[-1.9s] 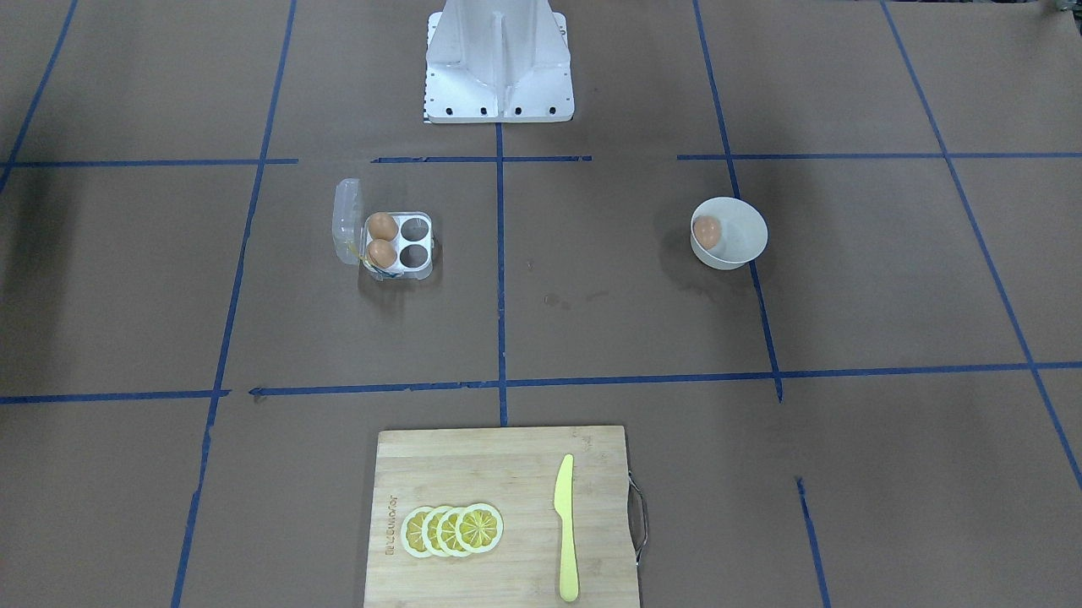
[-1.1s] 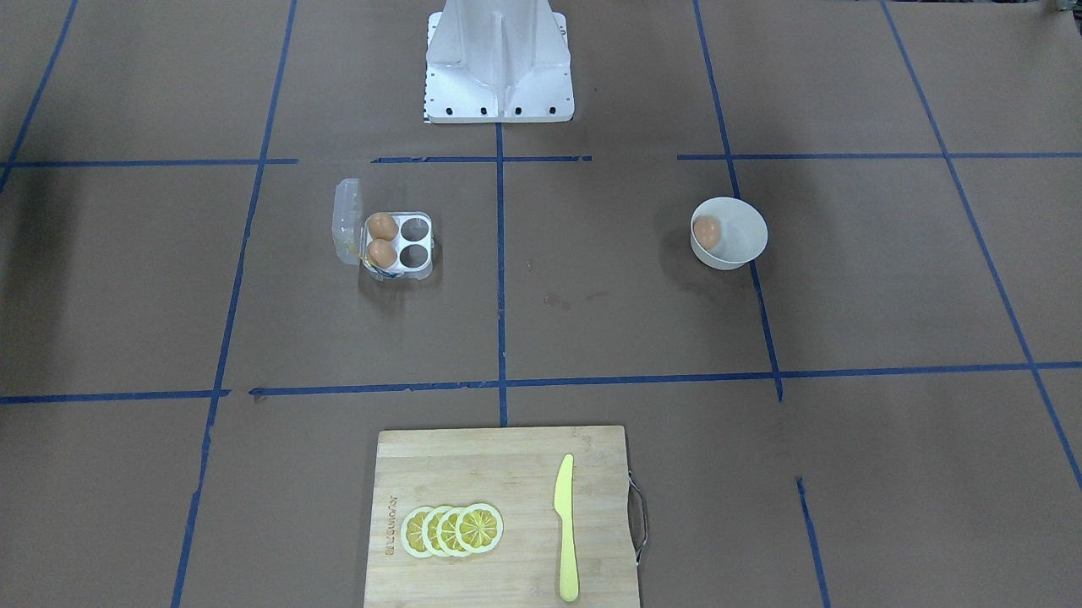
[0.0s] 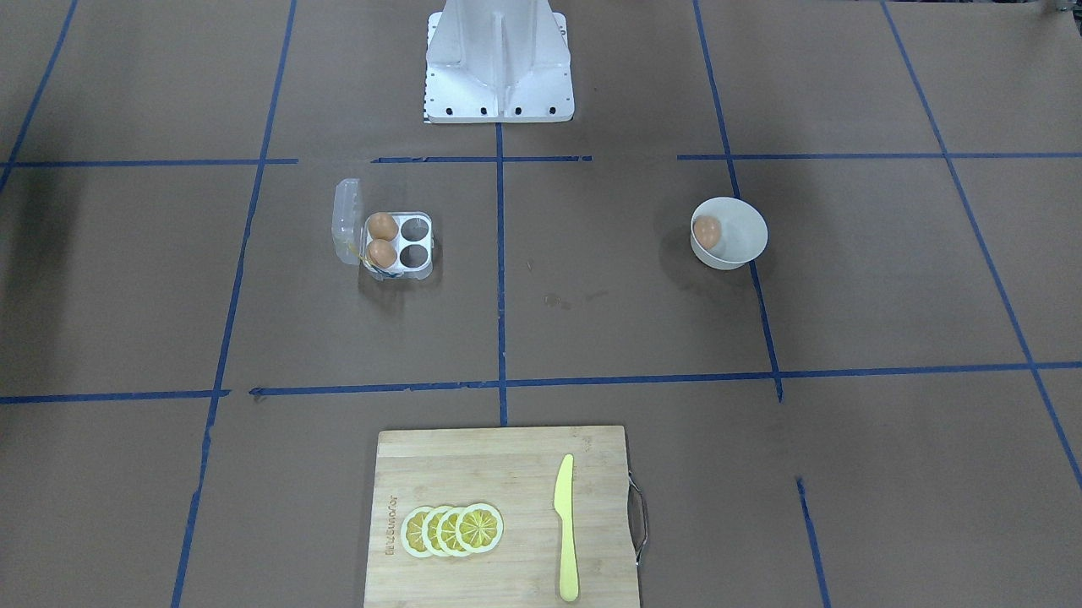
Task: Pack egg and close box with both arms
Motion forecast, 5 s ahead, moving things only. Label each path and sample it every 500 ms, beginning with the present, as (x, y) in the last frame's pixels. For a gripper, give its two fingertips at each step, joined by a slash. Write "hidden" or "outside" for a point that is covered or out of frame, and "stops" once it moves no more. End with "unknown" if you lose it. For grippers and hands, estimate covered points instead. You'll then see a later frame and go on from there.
robot's left gripper: outside (1057, 241)/(994, 217) (889, 230)/(836, 212) (806, 225)/(762, 207) (764, 224)/(728, 212) (744, 228)/(710, 219) (739, 232)/(708, 224) (732, 231)/(701, 223) (729, 231)/(700, 224) (722, 231)/(693, 224) (720, 236)/(695, 230)

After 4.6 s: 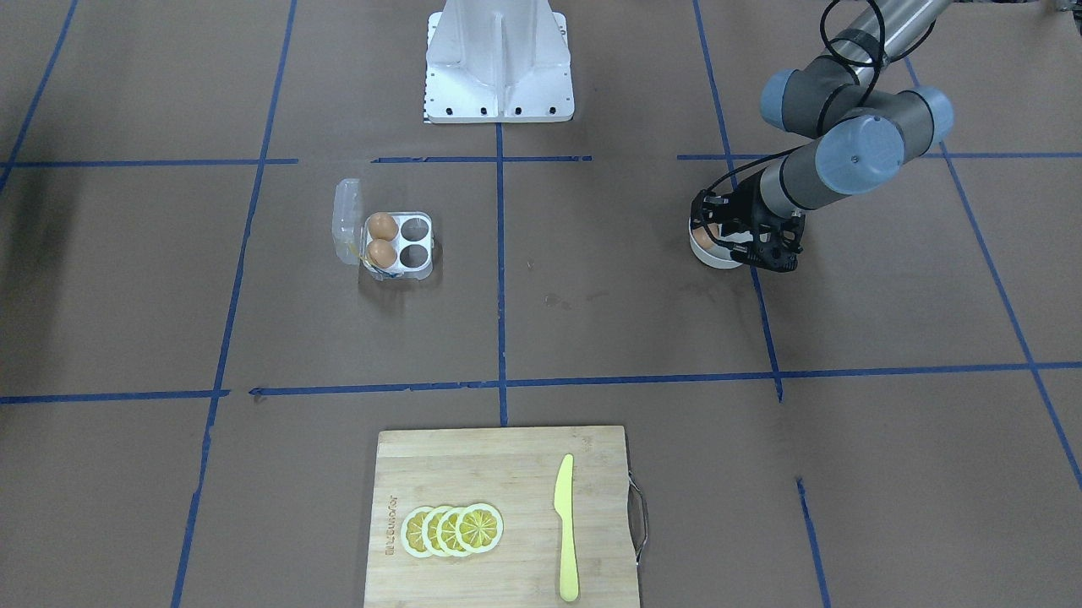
brown egg: (707, 231) (713, 234) (718, 237) (713, 239) (627, 234) (540, 229) (483, 226) (450, 225) (417, 223) (406, 222) (406, 221)
robot's left gripper: (721, 232)/(692, 224) (719, 237)/(695, 231) (721, 237)/(697, 231) (737, 240)/(712, 233) (689, 245)/(663, 234) (561, 243)/(535, 226) (473, 224)/(449, 203) (438, 228)/(415, 208) (422, 236)/(400, 217) stops

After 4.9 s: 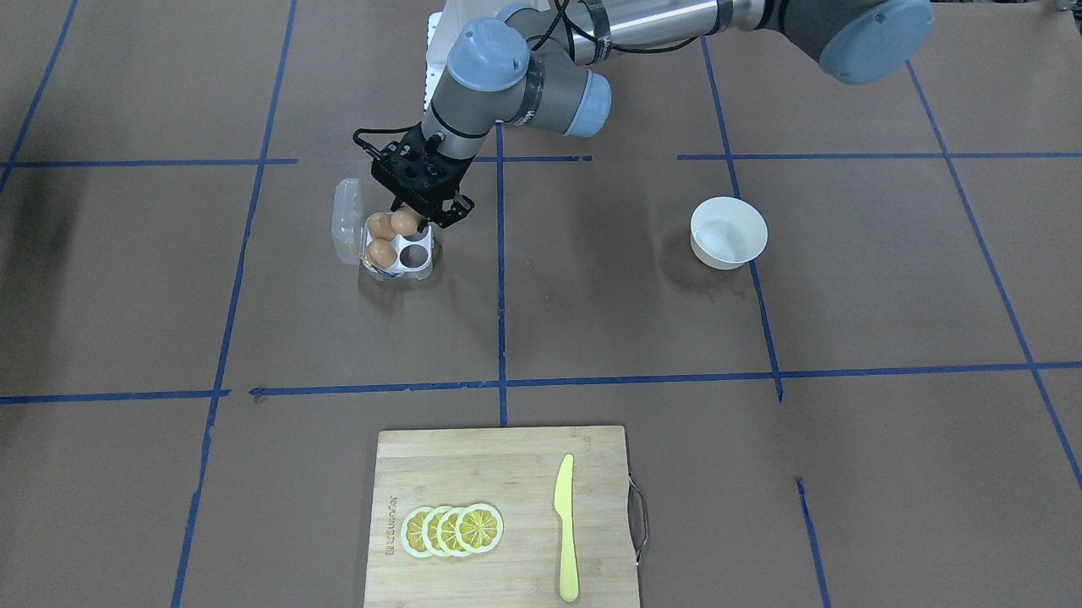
robot's left gripper: (420, 230)/(396, 211) (429, 233)/(388, 201) (438, 238)/(392, 202) (507, 252)/(456, 218) (673, 295)/(611, 274) (933, 315)/(861, 291) outside outside outside stops

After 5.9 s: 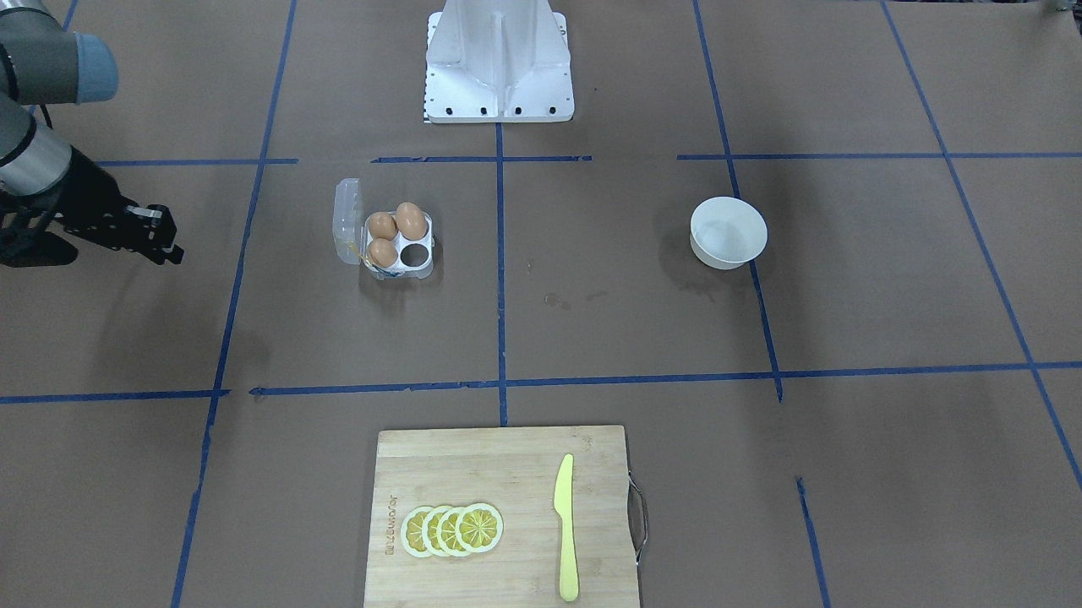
robot's right gripper: (176, 261)/(157, 262) (312, 244)/(312, 244) (401, 209)/(401, 209) (250, 238)/(249, 238) (25, 277)/outside outside outside outside outside outside outside

